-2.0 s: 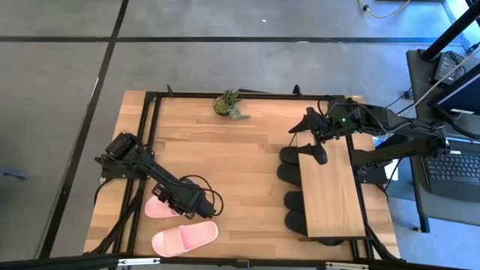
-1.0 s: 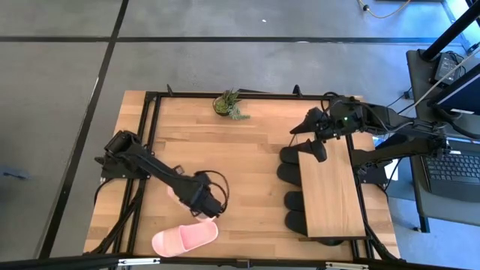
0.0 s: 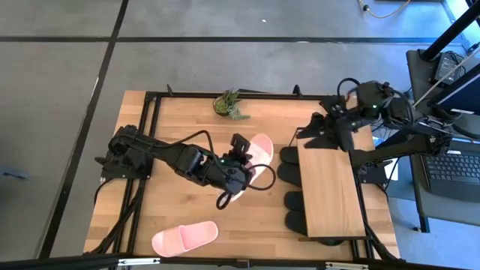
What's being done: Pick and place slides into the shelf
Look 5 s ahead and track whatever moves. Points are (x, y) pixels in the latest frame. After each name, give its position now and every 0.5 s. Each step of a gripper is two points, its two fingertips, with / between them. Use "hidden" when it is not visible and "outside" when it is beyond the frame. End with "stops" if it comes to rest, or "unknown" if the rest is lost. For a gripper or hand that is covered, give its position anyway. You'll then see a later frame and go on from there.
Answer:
pink slide sandal: (248, 167) (250, 165) (252, 162) (254, 160) (252, 155) (252, 155) (254, 158) (258, 158) (267, 155) (277, 151) (284, 148)
robot's left gripper: (251, 157)/(251, 157) (259, 149)/(259, 149) (256, 163)/(256, 164) (256, 155)/(256, 155) (255, 151)/(255, 152) (255, 153)/(255, 153) (257, 151)/(254, 156) (251, 152)/(252, 166) (243, 164)/(250, 178) (247, 162)/(256, 174) (262, 163)/(265, 168)
robot's right gripper: (305, 147)/(297, 139) (276, 147)/(277, 143) (275, 129)/(277, 124) (272, 141)/(275, 137) (273, 144)/(275, 141) (274, 142)/(274, 142) (274, 143)/(274, 142) (276, 142)/(276, 141) (287, 137)/(287, 136) (307, 129)/(306, 127) (311, 131)/(310, 129)

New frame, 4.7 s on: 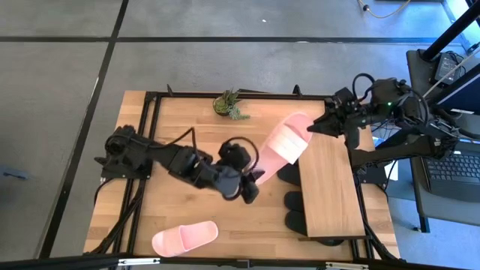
pink slide sandal: (281, 149) (286, 148) (291, 147) (294, 145) (292, 143) (301, 153) (301, 154) (301, 150) stops
robot's left gripper: (257, 161)/(264, 172) (264, 163)/(266, 166) (267, 160)/(269, 163) (269, 156)/(270, 159) (268, 157)/(269, 159) (278, 163)/(279, 165) (282, 163)/(283, 164) (282, 161)/(284, 161) (282, 157)/(284, 157) (282, 158)/(285, 159) (284, 157)/(288, 158)
robot's right gripper: (308, 129)/(307, 128) (313, 130)/(312, 129) (316, 134)/(314, 131) (318, 138)/(314, 129) (319, 120)/(321, 102) (330, 123)/(331, 106) (329, 126)/(330, 110) (324, 135)/(327, 119) (320, 136)/(323, 120) stops

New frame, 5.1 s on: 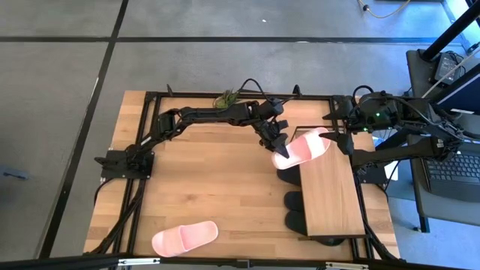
pink slide sandal: (301, 149) (303, 149) (304, 150) (306, 151) (306, 151) (307, 148) (311, 147) (320, 146) stops
robot's left gripper: (284, 157)/(288, 158) (284, 157)/(289, 158) (284, 157)/(289, 158) (288, 157)/(292, 156) (288, 156)/(292, 156) (288, 155)/(292, 155) (288, 154)/(292, 154) (288, 155)/(292, 154) (288, 156)/(292, 155) (289, 150)/(289, 151) (274, 141)/(275, 153)
robot's right gripper: (320, 136)/(323, 120) (320, 141)/(321, 124) (306, 155)/(304, 138) (306, 157)/(304, 140) (309, 155)/(308, 138) (308, 156)/(307, 139) (307, 156)/(307, 140) (316, 153)/(319, 137) (322, 153)/(325, 137) (316, 149)/(321, 134) (317, 145)/(322, 131)

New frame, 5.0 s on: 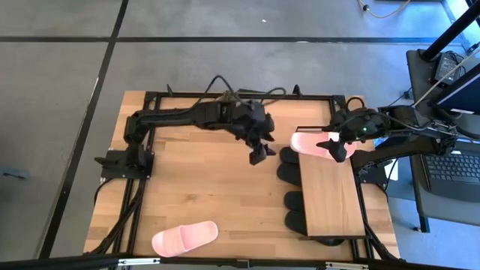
pink slide sandal: (323, 146) (323, 146) (323, 146) (320, 145) (316, 145) (316, 145) (317, 144) (330, 142) (324, 152) (315, 153) (308, 156)
robot's left gripper: (274, 141)/(275, 153) (266, 145)/(268, 160) (267, 148)/(270, 163) (267, 149)/(270, 164) (267, 149)/(270, 164) (267, 149)/(270, 164) (267, 149)/(270, 164) (267, 149)/(270, 164) (267, 149)/(270, 163) (267, 146)/(271, 160) (266, 143)/(269, 157)
robot's right gripper: (317, 145)/(322, 131) (336, 143)/(346, 138) (339, 145)/(349, 142) (336, 151)/(346, 149) (330, 150)/(337, 149) (331, 149)/(335, 148) (333, 148)/(333, 148) (349, 144)/(349, 144) (344, 153)/(344, 153) (339, 153)/(339, 153) (332, 153)/(332, 153)

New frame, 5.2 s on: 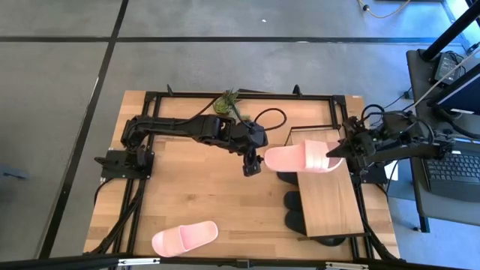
pink slide sandal: (305, 157) (305, 178) (308, 197) (314, 196) (321, 191) (325, 188) stops
robot's left gripper: (262, 144)/(265, 158) (257, 142)/(259, 156) (254, 143)/(256, 157) (255, 140)/(257, 154) (256, 141)/(257, 154) (256, 142)/(257, 155) (256, 143)/(258, 156) (256, 145)/(258, 158) (256, 147)/(258, 160) (253, 159)/(256, 172) (242, 187)/(245, 201)
robot's right gripper: (326, 157)/(326, 157) (326, 174)/(326, 174) (328, 191)/(328, 191) (330, 206)/(330, 206) (341, 191)/(341, 191) (352, 187)/(352, 187) (349, 187)/(350, 187) (348, 192)/(352, 188) (353, 195)/(360, 189) (341, 181)/(341, 173) (331, 169)/(333, 160)

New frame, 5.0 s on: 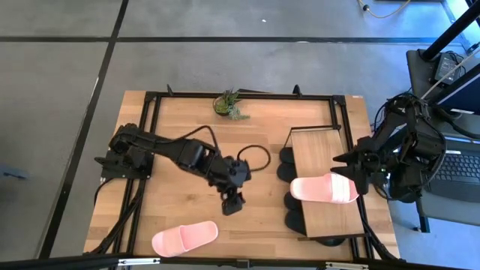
pink slide sandal: (185, 238) (185, 238) (185, 238) (185, 238) (185, 238) (185, 238) (185, 238) (202, 227) (224, 213) (252, 182) (275, 149)
robot's left gripper: (242, 187)/(245, 201) (218, 198)/(217, 214) (199, 214)/(190, 225) (194, 208)/(184, 218) (194, 228)/(182, 235) (188, 237)/(176, 244) (182, 241)/(174, 246) (182, 243)/(182, 244) (220, 231)/(220, 231) (255, 184)/(255, 184) (282, 131)/(282, 131)
robot's right gripper: (331, 169)/(333, 160) (329, 162)/(331, 152) (328, 158)/(331, 148) (327, 154)/(330, 144) (326, 152)/(330, 142) (326, 152)/(330, 142) (325, 153)/(329, 143) (325, 153)/(329, 143) (325, 153)/(329, 143) (325, 157)/(329, 147) (323, 159)/(327, 150)

